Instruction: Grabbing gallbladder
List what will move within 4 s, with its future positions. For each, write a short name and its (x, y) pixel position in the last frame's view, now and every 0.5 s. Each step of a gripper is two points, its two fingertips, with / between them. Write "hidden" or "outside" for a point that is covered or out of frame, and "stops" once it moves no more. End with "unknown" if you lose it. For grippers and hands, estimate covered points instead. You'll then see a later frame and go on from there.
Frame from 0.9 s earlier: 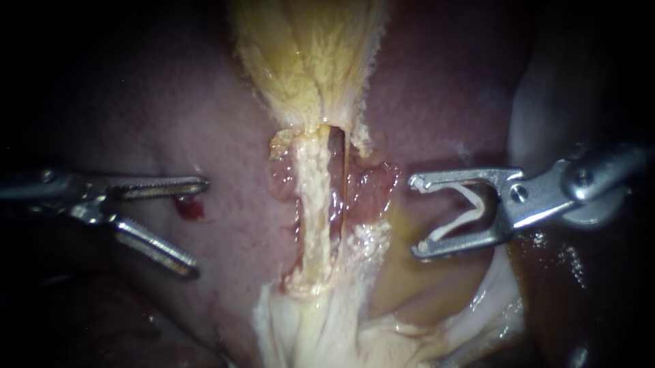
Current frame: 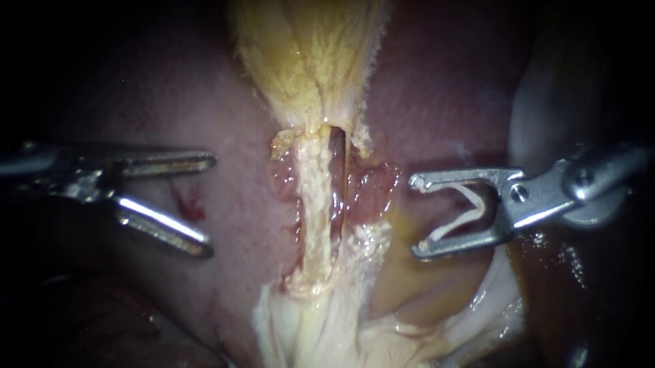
left gripper: (216, 160)/(211, 252) (253, 148)/(251, 227) (290, 136)/(292, 202) (304, 130)/(306, 177) (303, 129)/(302, 152) (291, 131)/(288, 144) (264, 130)/(261, 143) (225, 112)/(222, 125) (224, 112)/(221, 125)

